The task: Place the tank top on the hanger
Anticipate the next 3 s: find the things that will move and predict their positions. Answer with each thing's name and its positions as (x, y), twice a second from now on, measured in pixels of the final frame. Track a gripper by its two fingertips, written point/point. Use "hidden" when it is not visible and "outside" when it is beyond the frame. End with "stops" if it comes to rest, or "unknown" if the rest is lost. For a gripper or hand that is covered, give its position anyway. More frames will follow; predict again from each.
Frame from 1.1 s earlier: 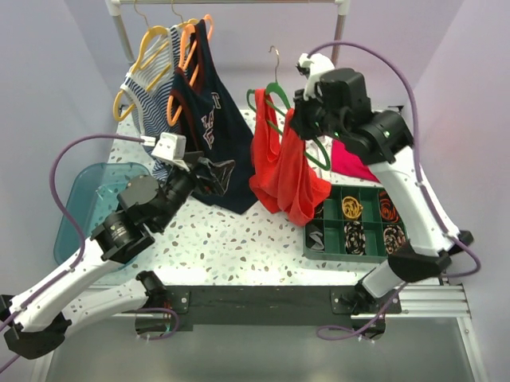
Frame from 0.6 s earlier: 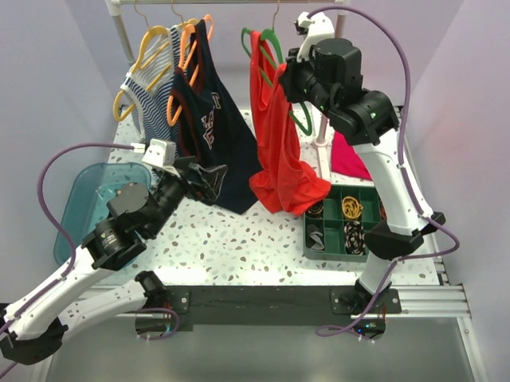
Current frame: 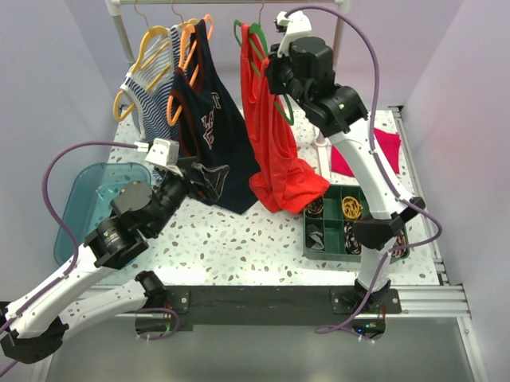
robot's left gripper: (199, 158)/(227, 166) (199, 158)/(227, 166) (199, 159)/(227, 167) (199, 159)/(227, 167) (203, 166)/(232, 173) (207, 185)/(235, 189) (206, 203)/(233, 205)
robot's right gripper: (269, 70)/(270, 69) (265, 68)/(266, 68) (261, 71)/(263, 71) (255, 72)/(266, 70) (264, 87)/(297, 83) (300, 178)/(328, 174) (305, 203)/(331, 201)

